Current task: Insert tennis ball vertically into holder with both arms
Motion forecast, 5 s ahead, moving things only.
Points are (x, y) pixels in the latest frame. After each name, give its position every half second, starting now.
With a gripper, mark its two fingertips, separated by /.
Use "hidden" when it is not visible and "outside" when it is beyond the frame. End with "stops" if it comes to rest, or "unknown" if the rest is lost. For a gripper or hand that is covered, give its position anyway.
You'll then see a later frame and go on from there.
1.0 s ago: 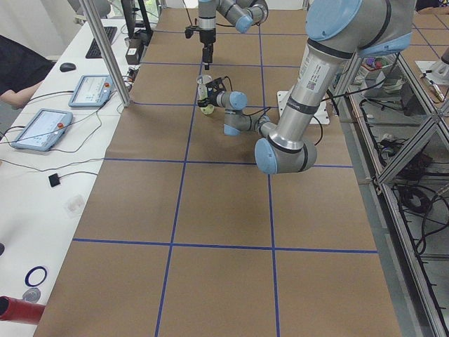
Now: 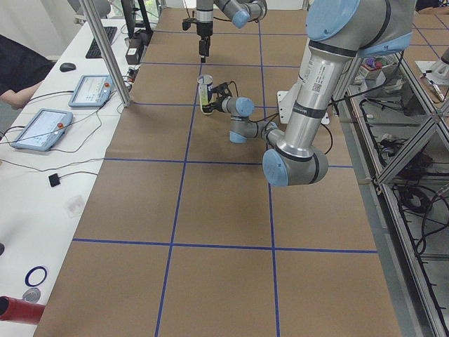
robot's left gripper: (203, 107)/(216, 100) (212, 113)/(226, 106) (196, 124)/(210, 116) (179, 148)/(190, 137) (156, 180)/(167, 164) (151, 237)/(166, 216) (166, 257)/(178, 233) (174, 241)/(180, 216) (180, 242)/(187, 217) (185, 246)/(191, 221) (186, 246)/(192, 221)
robot's right gripper: (203, 63)/(206, 57) (200, 55)/(203, 50) (199, 47)/(200, 40) (199, 37)/(198, 30) (202, 21)/(200, 15) (212, 15)/(210, 8) (213, 8)/(212, 2) (217, 8)/(216, 2) stops

